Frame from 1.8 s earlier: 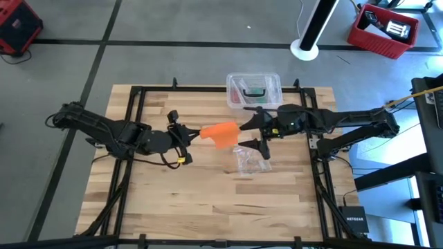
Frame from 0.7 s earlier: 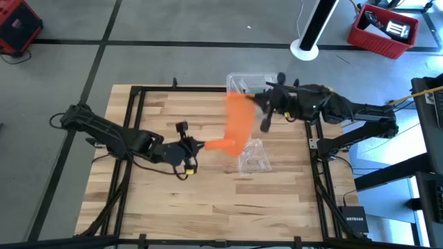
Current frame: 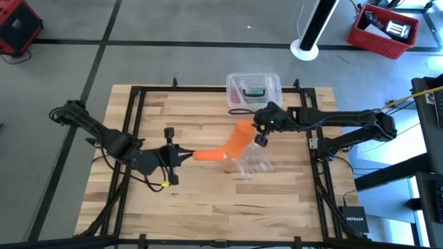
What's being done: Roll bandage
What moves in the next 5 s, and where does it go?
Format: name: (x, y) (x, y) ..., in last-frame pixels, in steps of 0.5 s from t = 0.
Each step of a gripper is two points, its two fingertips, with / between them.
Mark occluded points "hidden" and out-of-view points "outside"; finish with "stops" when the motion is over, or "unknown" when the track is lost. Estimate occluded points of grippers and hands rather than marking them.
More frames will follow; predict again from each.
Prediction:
orange bandage roll: (230, 145) (232, 139) (224, 131) (222, 130) (222, 131) (218, 125) (215, 123) (215, 129) (215, 132) (217, 135) (218, 136)
robot's left gripper: (196, 150)/(196, 150) (195, 139)/(195, 139) (189, 124)/(189, 124) (190, 125)/(190, 125) (191, 127)/(191, 127) (188, 118)/(188, 118) (190, 109)/(190, 109) (190, 111)/(190, 111) (191, 115)/(191, 115) (196, 122)/(196, 122) (198, 123)/(198, 123)
robot's right gripper: (253, 125)/(254, 122) (265, 124)/(268, 112) (239, 138)/(239, 125) (226, 139)/(228, 126) (222, 136)/(223, 129) (223, 134)/(223, 134) (221, 147)/(221, 147) (224, 158)/(223, 158) stops

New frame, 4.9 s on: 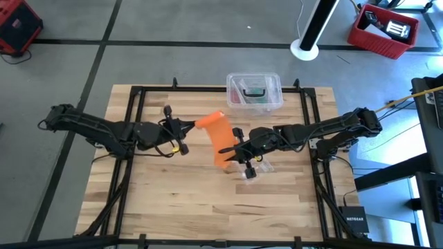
orange bandage roll: (218, 136) (218, 135) (218, 135) (218, 135) (217, 134) (219, 136) (219, 145) (221, 149) (223, 153) (222, 156) (219, 151)
robot's left gripper: (197, 123)/(197, 123) (197, 121)/(197, 121) (197, 122)/(197, 122) (197, 121)/(197, 121) (197, 117)/(197, 117) (203, 121)/(203, 121) (206, 132)/(206, 132) (207, 139)/(207, 139) (206, 135)/(206, 135) (203, 140)/(203, 140) (192, 130)/(192, 130)
robot's right gripper: (224, 160)/(224, 160) (224, 161)/(224, 161) (224, 159)/(224, 158) (222, 157)/(222, 157) (220, 162)/(220, 162) (216, 161)/(216, 160) (213, 153)/(213, 153) (211, 150)/(211, 150) (215, 167)/(215, 167) (223, 162)/(223, 161) (241, 158)/(240, 147)

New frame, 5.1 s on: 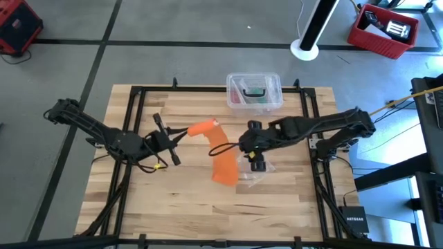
robot's left gripper: (191, 129)/(191, 129) (190, 129)/(190, 129) (191, 130)/(191, 130) (187, 124)/(187, 124) (193, 117)/(193, 117) (205, 126)/(205, 126) (211, 134)/(211, 134) (211, 140)/(211, 140) (212, 143)/(212, 143) (210, 146)/(210, 146) (213, 151)/(213, 151)
robot's right gripper: (245, 156)/(244, 144) (226, 149)/(227, 138) (217, 143)/(220, 133) (222, 151)/(222, 151) (222, 164)/(222, 163) (218, 157)/(218, 157) (213, 139)/(213, 139) (215, 117)/(215, 117) (215, 126)/(218, 120) (220, 129)/(225, 120) (216, 133)/(220, 124)

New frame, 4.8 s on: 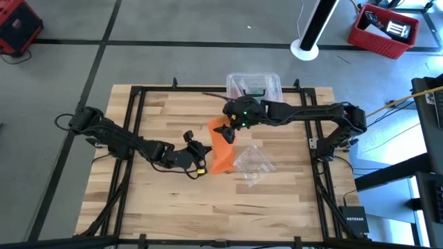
orange bandage roll: (222, 145) (223, 146) (222, 140) (223, 144) (224, 147) (223, 146) (223, 146) (223, 145) (224, 147) (225, 155) (226, 155)
robot's right gripper: (214, 130)/(218, 121) (217, 132)/(221, 122) (217, 124)/(220, 113) (216, 137)/(218, 126) (224, 142)/(225, 130) (223, 142)/(225, 130) (216, 133)/(218, 121) (213, 133)/(216, 120) (218, 130)/(222, 116) (235, 143)/(236, 128) (250, 154)/(251, 138)

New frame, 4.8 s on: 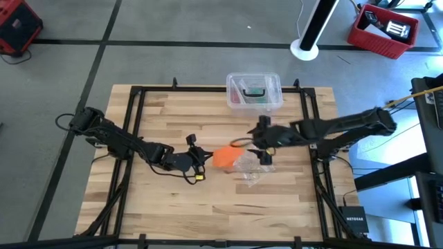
orange bandage roll: (226, 156) (226, 155) (226, 154) (226, 153) (225, 163) (230, 163) (229, 160) (222, 157) (221, 145) (227, 149) (232, 152)
robot's left gripper: (214, 154)/(214, 154) (214, 154)/(214, 154) (214, 154)/(214, 154) (213, 151)/(213, 151) (213, 157)/(213, 157) (211, 148)/(211, 148) (212, 144)/(212, 144) (215, 152)/(215, 152) (221, 170)/(221, 170) (222, 180)/(222, 180) (220, 181)/(220, 181)
robot's right gripper: (248, 151)/(248, 135) (247, 163)/(249, 149) (236, 166)/(237, 156) (230, 166)/(230, 159) (229, 157)/(228, 157) (229, 168)/(229, 168) (243, 191)/(243, 190) (221, 146)/(221, 145) (215, 108)/(215, 108) (210, 122)/(211, 120) (220, 129)/(222, 116)

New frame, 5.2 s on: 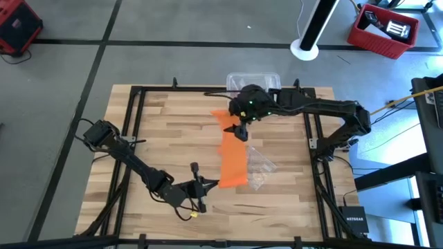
orange bandage roll: (233, 151) (233, 151) (219, 154) (219, 153) (219, 151) (219, 147) (219, 144) (219, 144) (219, 141) stops
robot's left gripper: (220, 182)/(220, 182) (218, 181)/(218, 181) (205, 168)/(205, 168) (199, 164)/(199, 164) (199, 168)/(199, 168) (198, 147)/(198, 147) (200, 139)/(200, 139) (202, 138)/(202, 138) (195, 132)/(195, 132) (195, 131)/(195, 131) (196, 128)/(196, 128)
robot's right gripper: (225, 130)/(227, 116) (226, 132)/(227, 118) (225, 130)/(226, 115) (242, 131)/(240, 116) (259, 144)/(257, 129) (248, 145)/(246, 131) (238, 150)/(238, 135) (230, 152)/(229, 138) (223, 142)/(221, 128) (227, 140)/(225, 129) (227, 139)/(224, 130)

